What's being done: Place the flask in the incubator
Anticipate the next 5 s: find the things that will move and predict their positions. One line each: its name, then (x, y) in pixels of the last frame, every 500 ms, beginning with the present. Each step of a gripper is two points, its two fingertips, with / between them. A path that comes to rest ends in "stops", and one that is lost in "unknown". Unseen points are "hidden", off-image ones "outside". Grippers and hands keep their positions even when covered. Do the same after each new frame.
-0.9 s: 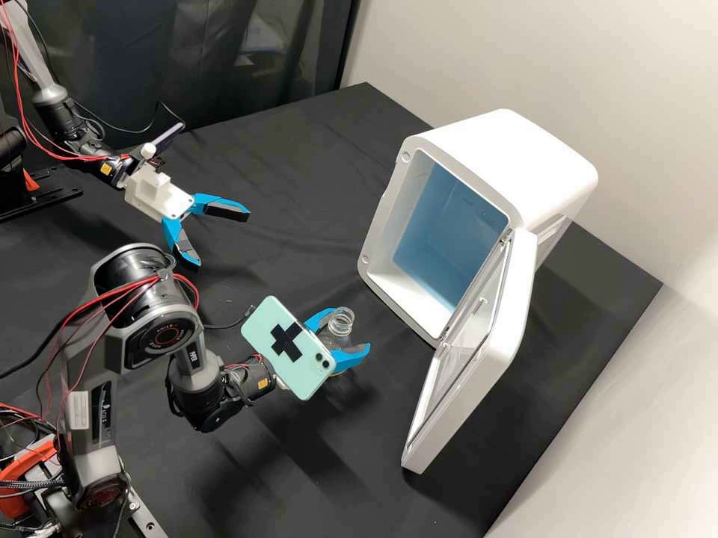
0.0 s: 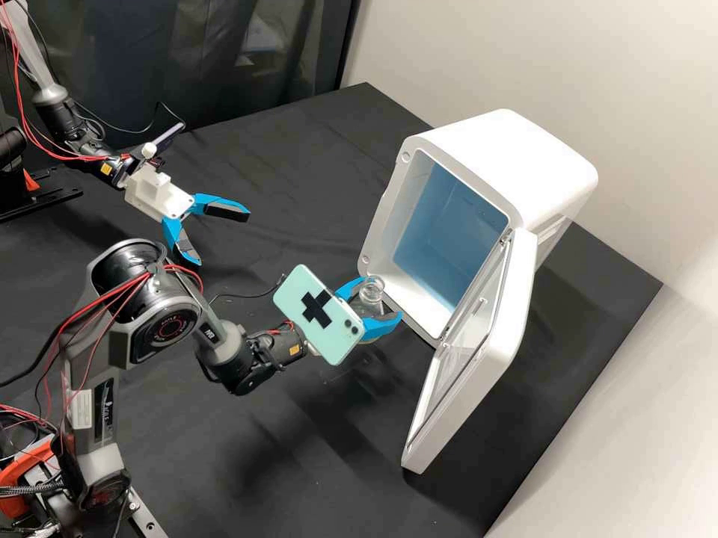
clear glass flask: (366, 314) (384, 288) (397, 272) (413, 269) (426, 265) (434, 263) (435, 262) (426, 260) (421, 263) (416, 266) (414, 265)
right gripper: (368, 281)/(402, 316) (387, 256)/(420, 290) (399, 244)/(431, 276) (416, 244)/(447, 274) (430, 241)/(459, 272) (438, 241)/(467, 271) (438, 241)/(467, 269) (429, 238)/(457, 267) (423, 241)/(451, 269) (418, 243)/(446, 271) (416, 244)/(444, 272)

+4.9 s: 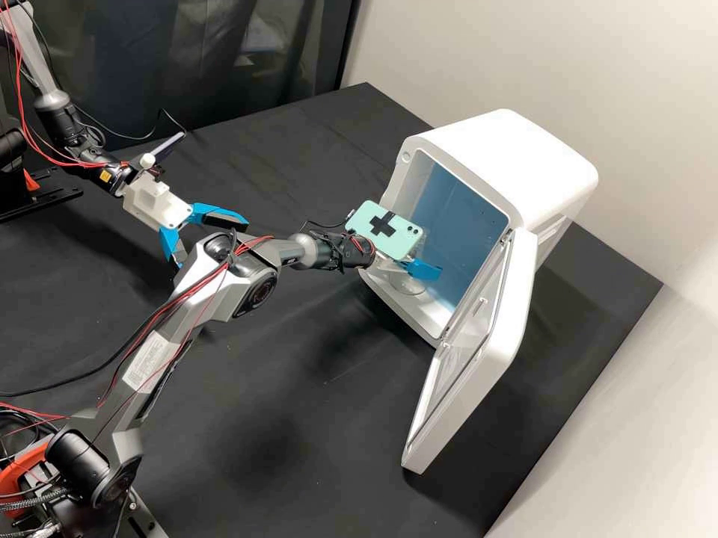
clear glass flask: (413, 265) (426, 272) (427, 272) (429, 275) (430, 278) (431, 281) (433, 287) stops
right gripper: (414, 243)/(442, 271) (428, 250)/(457, 278) (430, 250)/(459, 278) (428, 250)/(462, 284) (427, 249)/(464, 290) (425, 249)/(467, 296) (416, 244)/(466, 306) (409, 243)/(461, 313) (409, 243)/(461, 311) (399, 240)/(450, 309) (383, 237)/(435, 300)

